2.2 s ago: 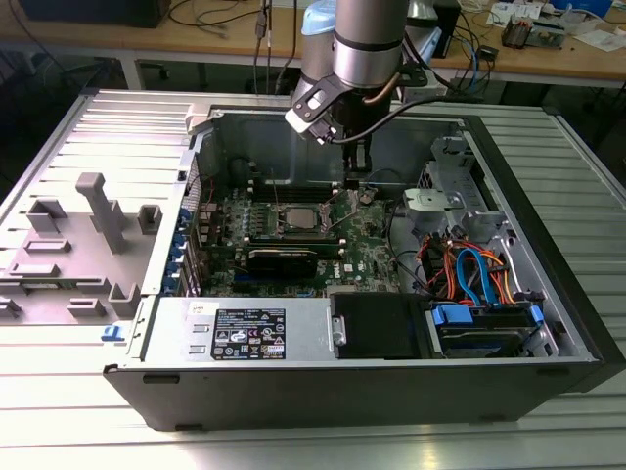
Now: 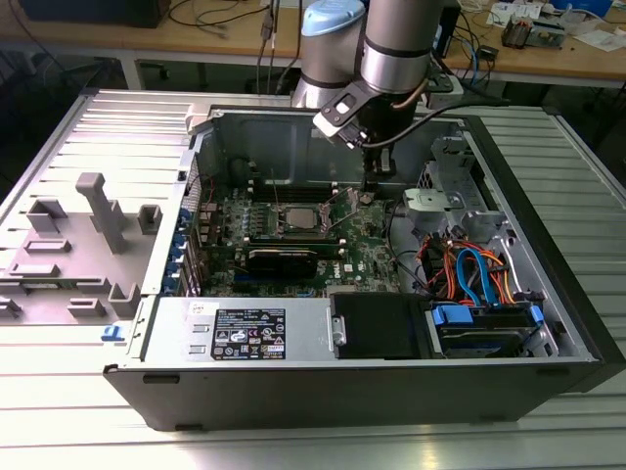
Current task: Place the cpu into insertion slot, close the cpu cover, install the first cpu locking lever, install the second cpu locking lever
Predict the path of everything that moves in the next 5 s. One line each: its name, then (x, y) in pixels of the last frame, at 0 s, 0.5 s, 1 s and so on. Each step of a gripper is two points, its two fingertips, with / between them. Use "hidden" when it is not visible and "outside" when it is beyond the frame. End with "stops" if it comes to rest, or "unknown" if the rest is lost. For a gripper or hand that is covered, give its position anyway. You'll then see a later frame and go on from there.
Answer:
metal CPU socket cover: (340, 207) (340, 207) (340, 207) (340, 207) (339, 206) (337, 205) (334, 204) (331, 204) (328, 203) (326, 203) (316, 209)
gripper: (369, 190)/(369, 190) (367, 195)/(367, 195) (365, 200)/(365, 200) (363, 202)/(363, 201) (359, 201)/(359, 201) (356, 201)/(356, 201) (351, 201)/(351, 201) (346, 201)/(346, 201) (343, 201)/(343, 201) (338, 201)/(338, 201) (335, 201)/(335, 200)

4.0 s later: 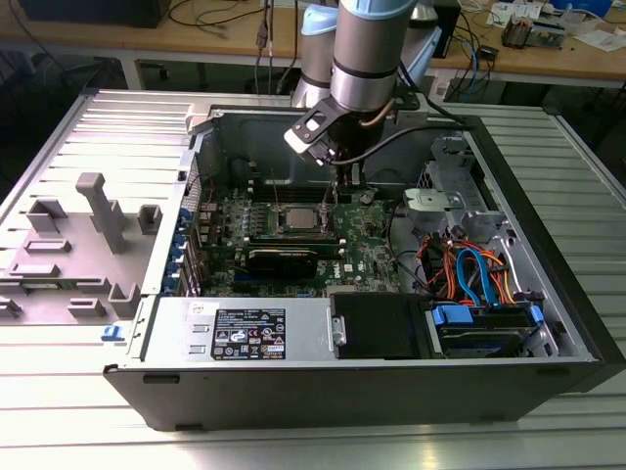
metal CPU socket cover: (328, 203) (326, 203) (316, 209) (302, 218) stops
gripper: (343, 201)/(343, 201) (338, 201)/(338, 201) (335, 201)/(335, 200) (330, 201)/(330, 200) (324, 201)/(324, 201) (308, 202)/(308, 202) (295, 205)/(295, 205) (289, 211)/(289, 211) (288, 215)/(288, 214) stops

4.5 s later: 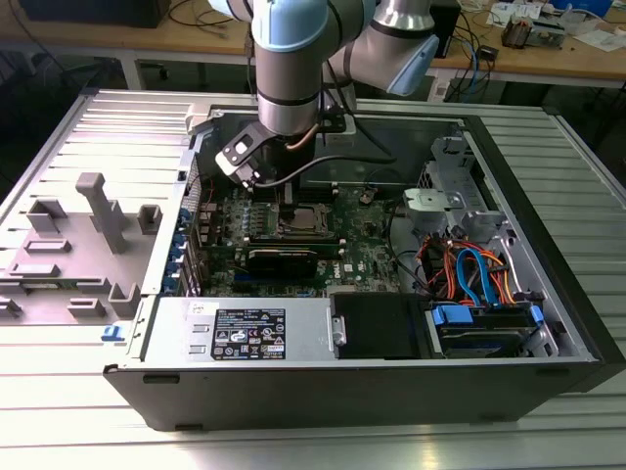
gripper: (287, 216)/(287, 216) (287, 216)/(287, 216) (287, 216)/(287, 216) (290, 213)/(290, 212) (300, 213)/(300, 213) (301, 213)/(301, 213) (302, 213)/(302, 213) (302, 213)/(302, 213) (302, 213)/(302, 213) (302, 208)/(302, 207) (303, 203)/(303, 203)

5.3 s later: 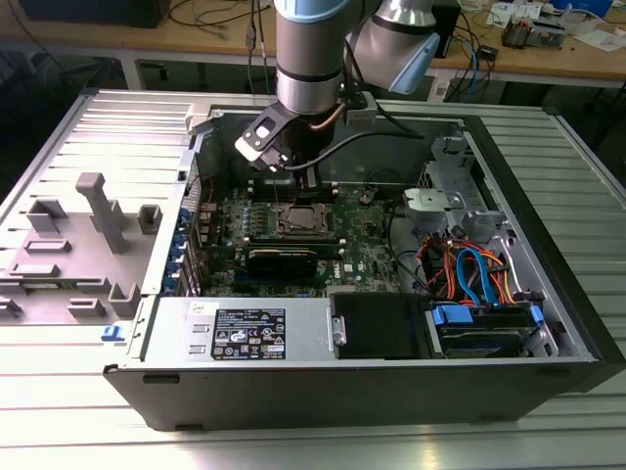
gripper: (302, 203)/(302, 203) (302, 204)/(302, 203) (302, 204)/(301, 204) (301, 205)/(301, 204) (301, 202)/(301, 202) (301, 199)/(301, 199) (301, 198)/(301, 198) (300, 198)/(300, 198) (300, 198)/(300, 198) (296, 198)/(296, 198) (290, 198)/(289, 198)

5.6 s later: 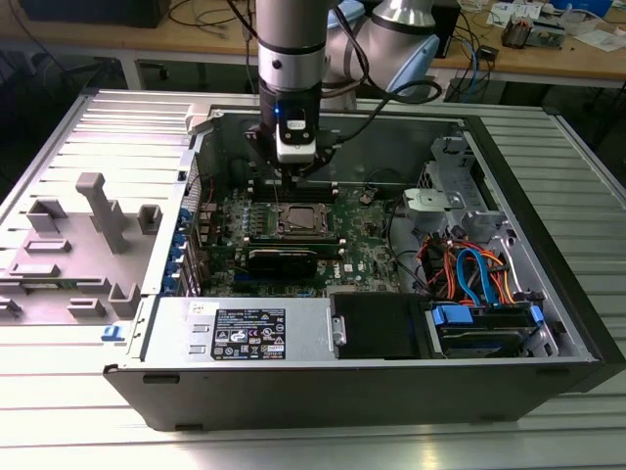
gripper: (289, 190)/(289, 190) (289, 189)/(288, 189) (288, 189)/(288, 189) (282, 189)/(281, 189) (275, 189)/(274, 189) (265, 189)/(265, 189) (263, 186)/(263, 186) (263, 184)/(263, 184) (263, 181)/(263, 181) stops

